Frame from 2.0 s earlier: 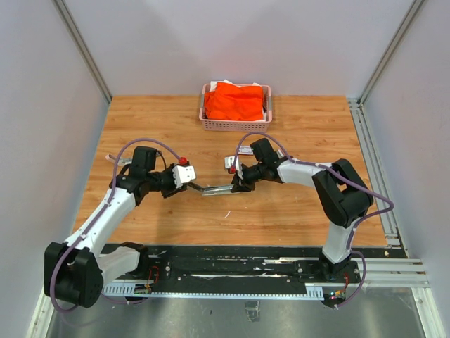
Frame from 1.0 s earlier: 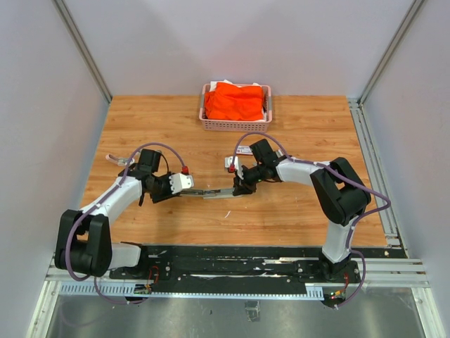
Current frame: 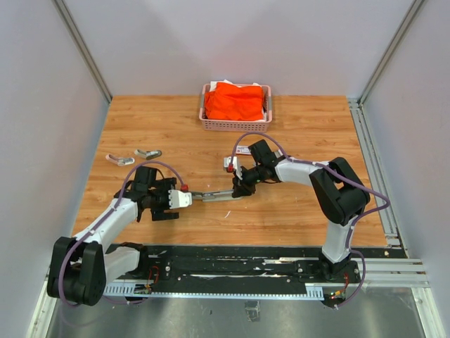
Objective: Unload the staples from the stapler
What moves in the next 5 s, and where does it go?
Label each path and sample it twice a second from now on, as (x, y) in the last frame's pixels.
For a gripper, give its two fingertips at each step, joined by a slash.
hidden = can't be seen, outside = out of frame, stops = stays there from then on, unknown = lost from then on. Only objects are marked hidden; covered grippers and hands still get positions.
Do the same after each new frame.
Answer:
robot's left gripper: (167, 189)/(169, 213) (172, 189)/(168, 211) (170, 190)/(159, 210) (180, 185)/(176, 208) (193, 185)/(192, 204) (194, 179)/(195, 195) (201, 184)/(201, 200) (205, 181)/(205, 195) (204, 179)/(205, 192) stops

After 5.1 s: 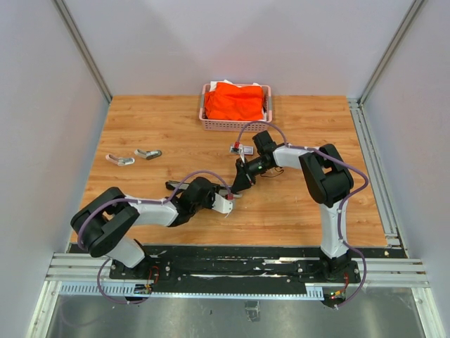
long grey and black stapler: (204, 189) (204, 190) (204, 195) (204, 205) (208, 210) (213, 207) (217, 203) (217, 198) (208, 190) (196, 181) (183, 174)
robot's left gripper: (205, 182)/(205, 192) (206, 184)/(206, 191) (205, 193)/(204, 200) (206, 203)/(205, 210) (208, 210)/(207, 217) (214, 207)/(212, 213) (219, 200)/(218, 205) (218, 199)/(217, 203) (208, 194)/(208, 200) (197, 177)/(199, 183) (182, 169)/(185, 176)
robot's right gripper: (231, 191)/(231, 190) (233, 192)/(234, 188) (235, 187)/(236, 182) (244, 174)/(245, 167) (253, 170)/(255, 160) (262, 167)/(265, 157) (265, 166)/(267, 156) stops

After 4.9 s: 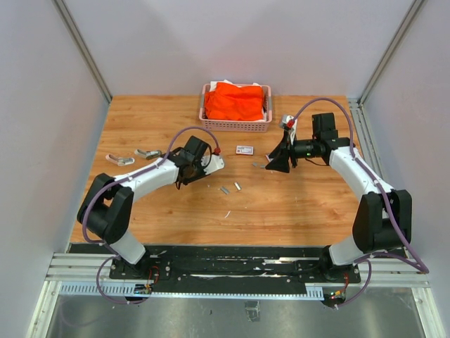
long grey and black stapler: (185, 174) (176, 175) (171, 176) (170, 179) (169, 179) (167, 180) (166, 180) (167, 181) (170, 181) (172, 183) (172, 184)
robot's left gripper: (186, 170)/(189, 177) (171, 169)/(174, 176) (169, 168)/(171, 174) (169, 172)/(171, 178) (171, 174)/(173, 181) (165, 171)/(167, 177) (161, 172)/(163, 177) (160, 165)/(165, 180) (166, 166)/(175, 185) (169, 166)/(178, 186) (174, 169)/(182, 189)
robot's right gripper: (266, 166)/(269, 157) (265, 166)/(268, 157) (265, 165)/(268, 156) (265, 166)/(268, 156) (266, 166)/(269, 156) (266, 166)/(269, 156) (266, 166)/(269, 156) (266, 165)/(269, 156) (266, 165)/(269, 156) (266, 165)/(269, 156) (245, 172)/(247, 160)

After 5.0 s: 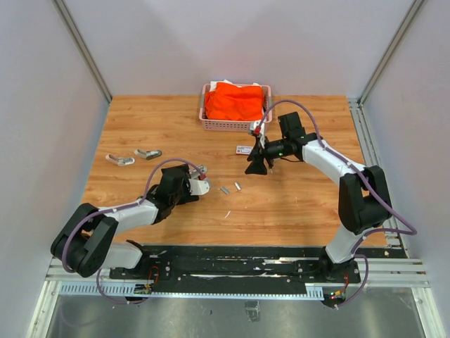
long grey and black stapler: (172, 184) (172, 184) (172, 184) (171, 184) (164, 182) (156, 177) stops
robot's left gripper: (174, 168)/(182, 189) (177, 175)/(184, 197) (175, 177)/(182, 193) (173, 180)/(178, 187) (165, 177)/(168, 184) (157, 173)/(159, 180) (155, 172)/(157, 181) (152, 161)/(158, 181) (165, 153)/(175, 176) (162, 150)/(181, 167) (157, 160)/(178, 174)
robot's right gripper: (246, 172)/(247, 160) (248, 172)/(250, 159) (255, 180)/(256, 164) (255, 180)/(256, 164) (255, 179)/(256, 164) (254, 180)/(256, 164) (254, 180)/(256, 163) (257, 178)/(261, 160) (261, 170)/(269, 156) (266, 165)/(273, 156) (266, 149)/(274, 141)

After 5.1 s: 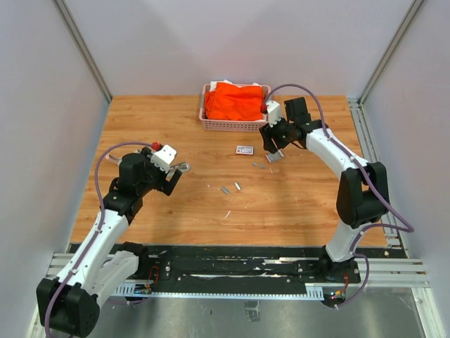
robot's right gripper: (265, 148)/(275, 140) (264, 157)/(270, 150) (259, 156)/(262, 149) (245, 172)/(249, 166) (239, 173)/(244, 169) (239, 178)/(243, 174) (238, 182)/(242, 178) (237, 183)/(240, 180) stops

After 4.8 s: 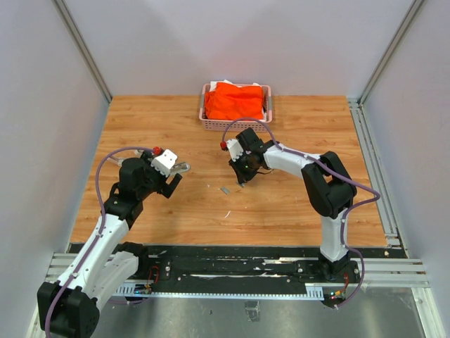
short silver staple strip: (241, 184) (245, 179) (258, 164) (273, 152) (276, 153) stops
robot's right gripper: (239, 182)/(240, 182) (241, 181)/(241, 181) (255, 161)/(256, 160) (271, 147)/(272, 147) (274, 150)/(275, 150) (275, 152)/(276, 152) (275, 154)/(276, 154) (274, 155)/(275, 155) (274, 155)/(275, 154) (271, 152)/(274, 151) (256, 158)/(258, 157)

